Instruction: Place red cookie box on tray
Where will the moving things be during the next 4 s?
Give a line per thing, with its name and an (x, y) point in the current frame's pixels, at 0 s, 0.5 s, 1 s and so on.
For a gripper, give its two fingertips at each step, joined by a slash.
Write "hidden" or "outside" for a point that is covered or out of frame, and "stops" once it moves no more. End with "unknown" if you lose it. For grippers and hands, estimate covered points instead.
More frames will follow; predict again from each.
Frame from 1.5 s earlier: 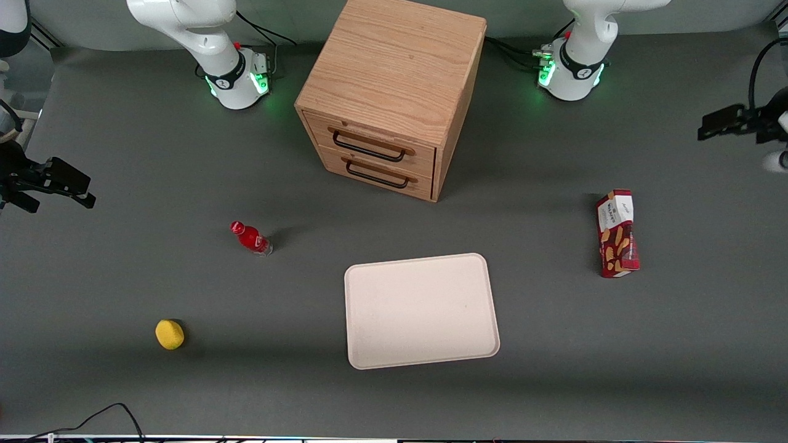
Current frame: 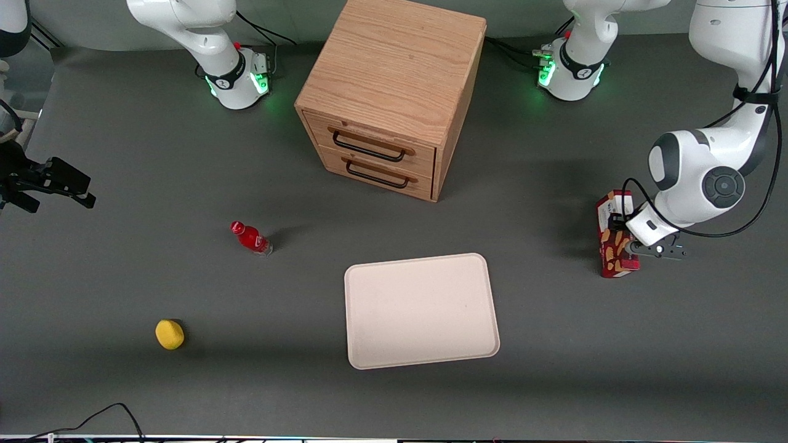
red cookie box: (618, 234) (625, 234) (671, 223) (564, 240) (500, 285) (486, 300) stops
right gripper: (612, 217)/(609, 226) (620, 219)/(619, 228) (675, 205)/(673, 220) (564, 223)/(561, 234) (493, 271)/(491, 280) (485, 281)/(483, 291) (547, 243)/(545, 255) (642, 164)/(639, 179) (687, 117)/(683, 134)

